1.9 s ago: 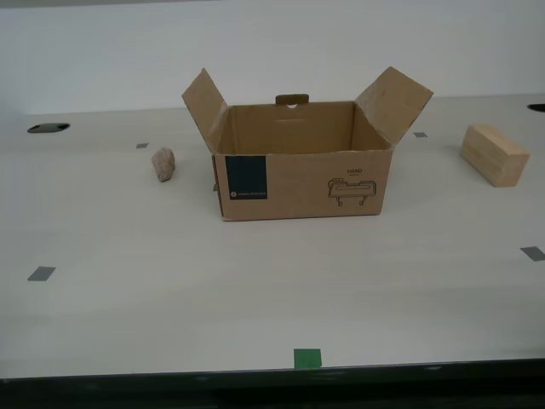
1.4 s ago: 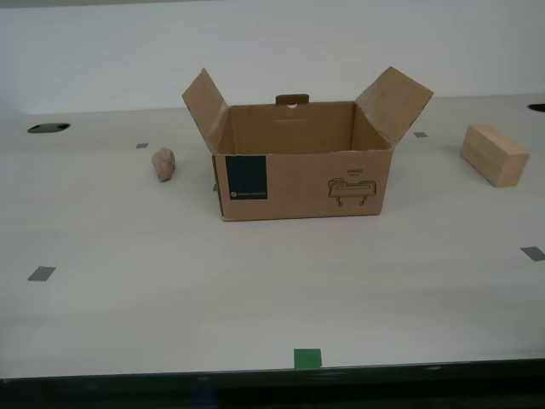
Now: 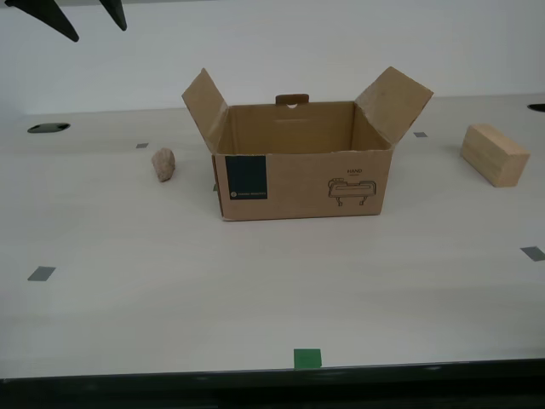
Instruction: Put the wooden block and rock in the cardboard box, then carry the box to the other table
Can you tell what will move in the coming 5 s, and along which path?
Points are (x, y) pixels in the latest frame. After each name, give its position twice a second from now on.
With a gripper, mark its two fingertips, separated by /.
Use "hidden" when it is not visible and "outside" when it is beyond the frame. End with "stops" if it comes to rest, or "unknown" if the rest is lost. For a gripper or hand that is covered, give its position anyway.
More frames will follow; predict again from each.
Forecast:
right gripper: outside (531, 9)/(543, 7) (526, 27)/(543, 24) (521, 16)/(543, 14) (507, 36)/(543, 34) (502, 62)/(543, 59) (494, 78)/(543, 75) (489, 86)/(539, 84) (484, 95)/(535, 92) (480, 102)/(531, 99) (478, 107)/(528, 104)

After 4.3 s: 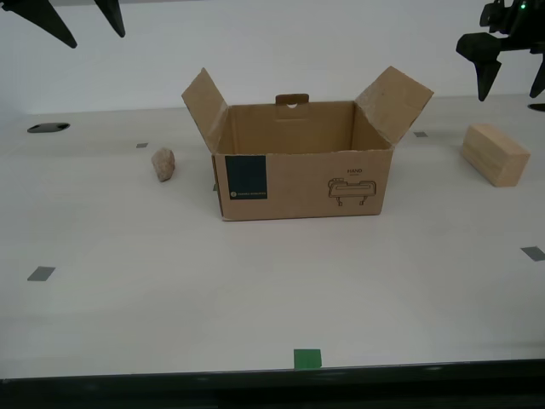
left gripper: (75, 47)/(123, 37) (76, 46)/(123, 36) (76, 46)/(124, 35) (80, 44)/(127, 33) (96, 75)/(140, 65) (115, 118)/(156, 111) (126, 135)/(165, 130) (136, 152)/(174, 149) (138, 153)/(176, 149) (139, 153)/(177, 150) (142, 151)/(179, 149)
right gripper: (481, 101)/(532, 97) (479, 105)/(529, 102) (476, 110)/(526, 107) (470, 122)/(518, 120) (465, 131)/(511, 131) (462, 131)/(508, 131) (462, 131)/(508, 131) (462, 130)/(508, 130) (461, 141)/(506, 140) (459, 152)/(505, 149) (458, 163)/(505, 159)

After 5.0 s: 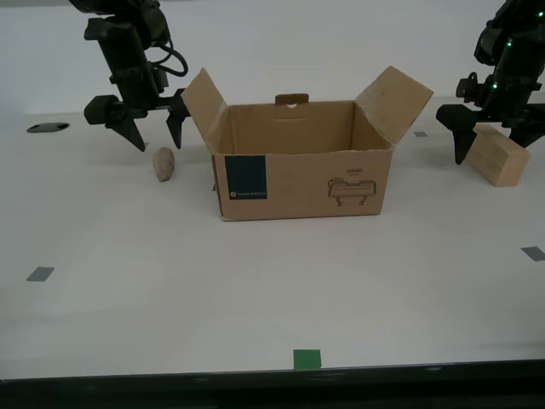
small brown rock: (163, 164) (163, 164) (163, 164) (163, 164) (163, 164) (163, 164) (163, 164) (162, 164) (160, 162) (157, 146) (151, 101)
wooden block: (495, 155) (495, 155) (495, 155) (495, 155) (495, 155) (495, 155) (495, 155) (485, 156) (487, 149) (492, 131) (491, 86)
left gripper: (143, 151)/(180, 148) (145, 163)/(182, 161) (145, 167)/(181, 166) (145, 169)/(182, 168) (145, 171)/(182, 170) (148, 171)/(180, 170) (152, 170)/(177, 170) (155, 168)/(174, 169) (153, 164)/(172, 165) (150, 148)/(169, 150) (143, 103)/(165, 105)
right gripper: (458, 164)/(505, 159) (458, 165)/(505, 161) (458, 166)/(505, 161) (458, 167)/(505, 163) (457, 168)/(505, 164) (457, 169)/(505, 164) (457, 169)/(505, 164) (469, 169)/(497, 162) (472, 161)/(500, 154) (476, 144)/(505, 134) (471, 99)/(501, 89)

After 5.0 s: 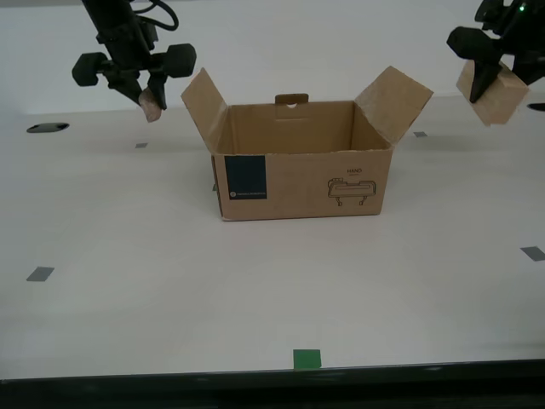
small brown rock: (151, 105) (154, 39) (199, 23) (255, 19) (272, 38) (276, 41) (278, 40) (275, 47) (268, 55) (267, 58) (266, 59)
wooden block: (492, 89) (473, 27) (432, 9) (387, 2) (356, 19) (349, 36) (342, 42) (338, 43) stops
left gripper: (143, 107)/(164, 109) (147, 40)/(170, 42) (194, 23)/(217, 24) (251, 17)/(273, 19) (269, 36)/(290, 40) (274, 39)/(294, 43) (275, 39)/(295, 41) (272, 46)/(293, 49) (266, 53)/(286, 58) (264, 56)/(285, 61) (263, 57)/(284, 62)
right gripper: (472, 102)/(502, 93) (450, 34)/(482, 28) (410, 13)/(441, 9) (366, 2)/(395, 1) (336, 22)/(361, 17) (331, 44)/(355, 37) (324, 51)/(348, 44) (320, 54)/(344, 46) (319, 57)/(343, 49) stops

